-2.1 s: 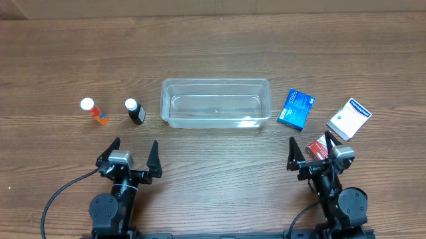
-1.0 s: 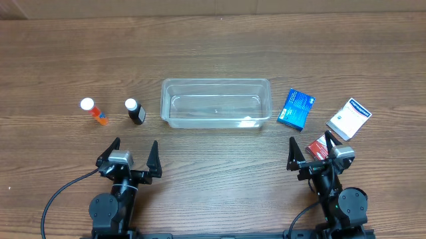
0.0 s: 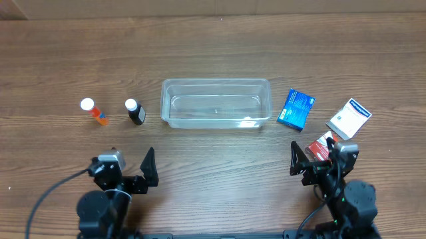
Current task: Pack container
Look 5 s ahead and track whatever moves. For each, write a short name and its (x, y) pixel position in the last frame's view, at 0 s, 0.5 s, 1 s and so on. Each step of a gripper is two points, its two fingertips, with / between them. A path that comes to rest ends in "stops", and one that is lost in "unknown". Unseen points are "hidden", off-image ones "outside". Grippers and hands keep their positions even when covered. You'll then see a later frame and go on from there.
dark bottle with white cap: (135, 112) (135, 112) (135, 112) (135, 112) (135, 112) (135, 113) hidden (172, 98) stops
robot's left gripper: (116, 150)/(150, 149) (109, 154)/(146, 145) (105, 109)/(142, 101) (118, 106)/(150, 100) (127, 110)/(143, 108) (130, 113)/(138, 111) (138, 95)/(148, 93) (168, 96)/(177, 94) (170, 102)/(183, 99) (141, 90)/(167, 85) (66, 104)/(94, 87)
robot's right gripper: (294, 143)/(327, 139) (289, 142)/(324, 143) (295, 133)/(331, 136) stops

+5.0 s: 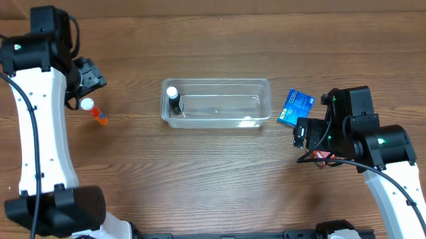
orange tube with white cap: (94, 112) (94, 112) (95, 112) (99, 110) hidden hidden hidden (174, 109) stops
robot's left gripper: (66, 103)/(95, 85) (81, 120)/(105, 107) (90, 113)/(100, 109) (96, 112)/(103, 108) (151, 95)/(160, 94) (168, 104)/(176, 103) (172, 110)/(178, 110) (163, 108)/(184, 108) (121, 99)/(164, 95) (98, 107)/(142, 98) (98, 107)/(142, 98)
robot's right gripper: (296, 133)/(332, 137) (295, 133)/(331, 137) (294, 133)/(330, 137) (294, 133)/(330, 137) (294, 134)/(330, 137) (294, 134)/(330, 137) (294, 134)/(330, 137) (294, 134)/(330, 138) (299, 106)/(336, 112) (287, 91)/(319, 100) (284, 104)/(314, 113)

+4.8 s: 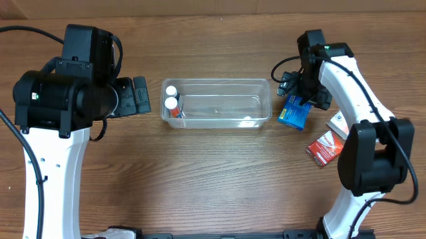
blue box: (296, 109) (296, 110) (299, 113) (288, 101) (255, 88) (252, 97) (248, 106) (249, 110) stops
clear plastic container: (216, 103) (216, 103) (216, 103) (216, 103) (216, 103) (218, 103) (219, 103) (222, 104) (224, 104) stops
robot's right gripper: (285, 96)/(316, 105) (287, 106)/(316, 115) (289, 112)/(311, 119) (293, 103)/(316, 109) (246, 93)/(271, 91) (242, 100)/(265, 98) (243, 106)/(267, 103) (248, 103)/(281, 101) (358, 73)/(389, 97) (343, 108)/(369, 127) (338, 113)/(364, 131)

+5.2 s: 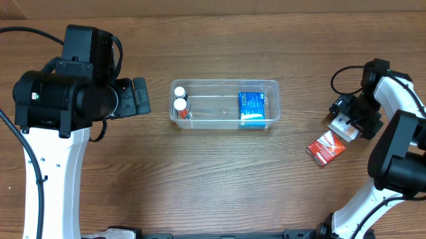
white Hansaplast box: (350, 121) (350, 120) (289, 82) (261, 91) (236, 104) (224, 110) stops
red Panadol box: (326, 148) (326, 148) (326, 148) (326, 148) (326, 148) (326, 148) (326, 148) (326, 148) (326, 148) (326, 142) (281, 96)
robot's right gripper: (336, 118)/(361, 136) (337, 120)/(356, 133) (278, 81)/(304, 85) (218, 99)/(243, 97) (217, 104)/(241, 104) (219, 109)/(250, 109) (338, 82)/(367, 110) (323, 131)/(348, 153) (317, 142)/(338, 159) (318, 145)/(333, 157) (272, 77)/(293, 81)

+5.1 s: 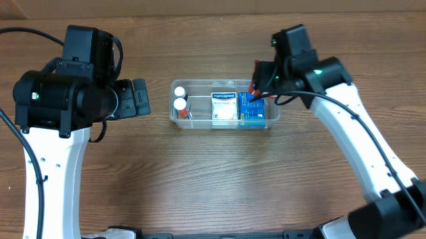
red Panadol box: (265, 80) (257, 94) (255, 102) stops
robot's left gripper: (98, 109)/(142, 100) (98, 109)/(142, 100) (98, 106)/(142, 97) (106, 98)/(148, 92) (95, 145)/(142, 144) (81, 194)/(126, 191) stops
robot's right gripper: (256, 77)/(277, 79) (248, 96)/(270, 97) (251, 91)/(282, 92) (291, 81)/(327, 89) (307, 127)/(343, 137) (313, 148)/(349, 159) (313, 148)/(349, 159) (307, 144)/(345, 141) (287, 140)/(321, 129) (284, 143)/(318, 132) (284, 143)/(318, 132)

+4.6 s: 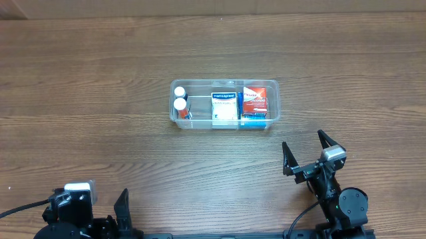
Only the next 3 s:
robot's left gripper: (80, 194)/(126, 191) (80, 194)/(126, 191) (79, 174)/(121, 165) (106, 138)/(142, 136) (113, 142)/(148, 141) stops

